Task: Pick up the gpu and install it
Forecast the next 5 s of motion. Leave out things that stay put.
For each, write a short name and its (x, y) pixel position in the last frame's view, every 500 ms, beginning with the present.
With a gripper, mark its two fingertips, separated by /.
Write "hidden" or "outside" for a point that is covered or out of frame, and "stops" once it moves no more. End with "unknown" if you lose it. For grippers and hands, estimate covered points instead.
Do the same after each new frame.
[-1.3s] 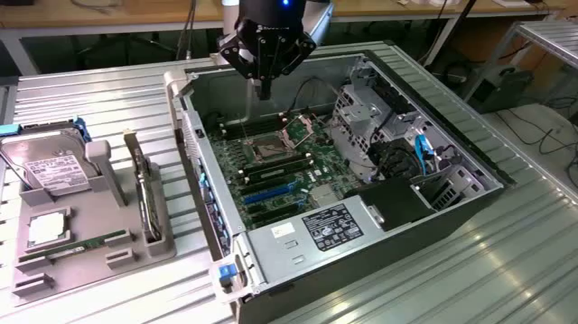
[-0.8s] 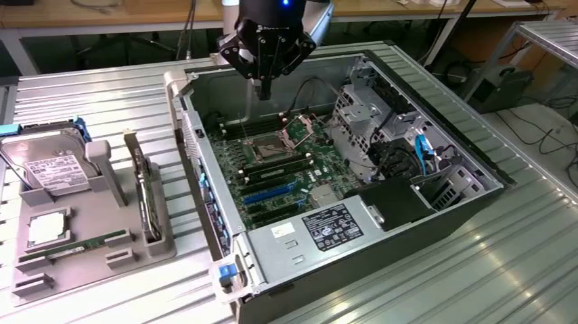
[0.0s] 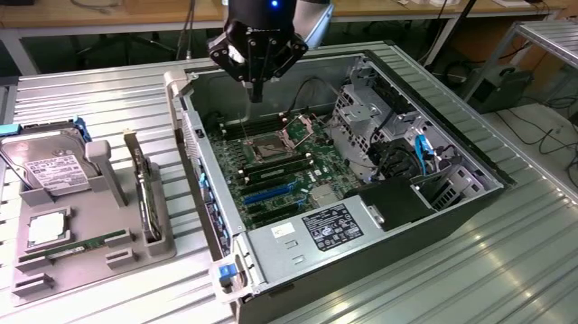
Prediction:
gripper: (308, 98)/(307, 98) (295, 101)/(295, 101) (276, 106)/(276, 106) (255, 111)/(254, 111) (234, 118)/(233, 118) (216, 123)/(215, 123) (197, 130)/(197, 130) (195, 131)/(195, 131) (195, 131)/(195, 131) (195, 131)/(195, 131) (205, 130)/(186, 132)

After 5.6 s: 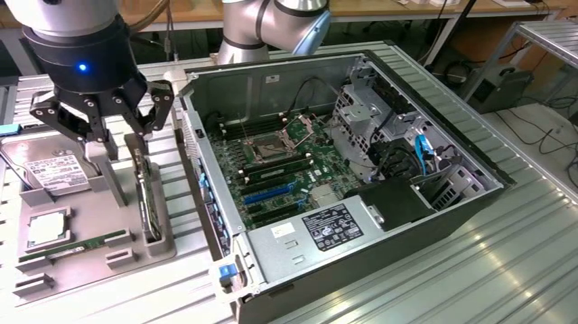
gripper: (203, 138)/(179, 140) (203, 145)/(180, 147) (203, 151)/(180, 153) (203, 155)/(181, 157) (204, 159)/(182, 161) (204, 164)/(182, 167) (204, 168)/(182, 171) (204, 173)/(182, 175) (204, 176)/(183, 179) (205, 182)/(185, 185) (206, 185)/(186, 188)

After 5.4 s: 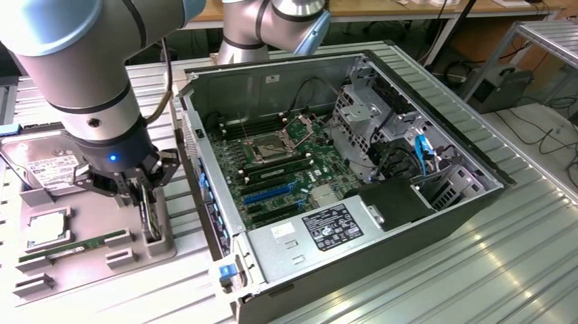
graphics card: (146, 195) (146, 195) (146, 195) (146, 195) (146, 195) (146, 195) (146, 194) (145, 192) (143, 189) (140, 184) (137, 174)
gripper: (205, 186)/(188, 188) (202, 187)/(192, 188) (202, 187)/(191, 188) (202, 187)/(191, 188) (202, 187)/(191, 188) (202, 186)/(191, 188) (201, 184)/(191, 186) (201, 181)/(190, 183) (200, 177)/(190, 179) (199, 171)/(188, 173) (198, 162)/(186, 164)

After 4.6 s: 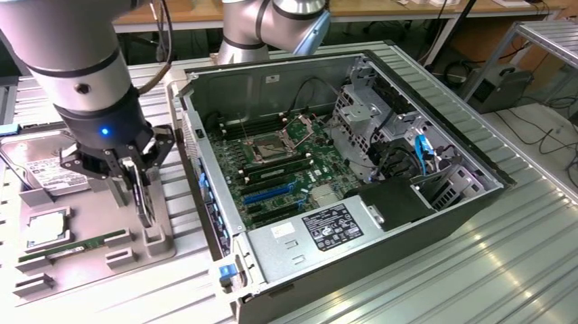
graphics card: (140, 183) (136, 172) (138, 161) (148, 150) (158, 140) (168, 129) (178, 118) (197, 120) (217, 122) (236, 123) (252, 125)
gripper: (199, 170)/(188, 171) (197, 160)/(186, 162) (197, 147)/(185, 149) (199, 134)/(187, 136) (204, 122)/(191, 124) (220, 108)/(206, 109) (240, 102)/(227, 104) (258, 102)/(245, 103) (274, 106)/(262, 107) (292, 111)/(280, 112) (308, 115)/(297, 117)

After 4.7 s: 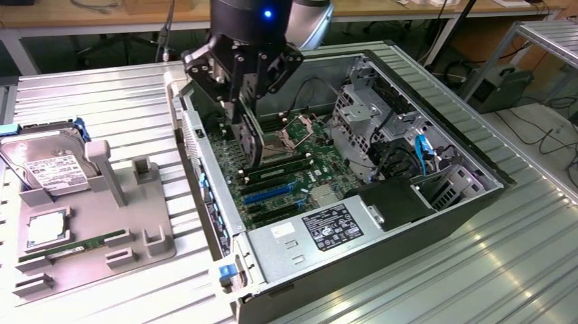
graphics card: (244, 124) (258, 125) (271, 126) (285, 128) (288, 128) (288, 128) (288, 128) (291, 127) (296, 125) (300, 124) (300, 123)
gripper: (298, 113)/(287, 114) (314, 117)/(304, 119) (329, 122)/(318, 123) (338, 124)/(328, 125) (338, 124)/(328, 125) (338, 124)/(328, 125) (338, 124)/(328, 125) (346, 123)/(336, 124) (359, 121)/(350, 123) stops

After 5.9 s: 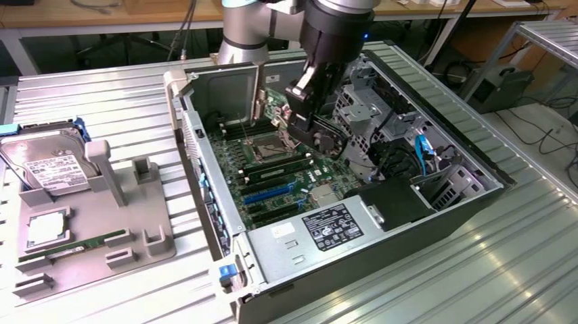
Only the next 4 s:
graphics card: (299, 123) (298, 124) (296, 126) (295, 129) (295, 132) (294, 135) (294, 137) (293, 141) (293, 143)
gripper: (356, 124)/(351, 128) (356, 124)/(351, 129) (355, 125)/(351, 131) (354, 127)/(351, 133) (353, 130)/(351, 136) (352, 132)/(351, 139) (350, 135)/(351, 142) (349, 138)/(351, 145) (348, 139)/(351, 146)

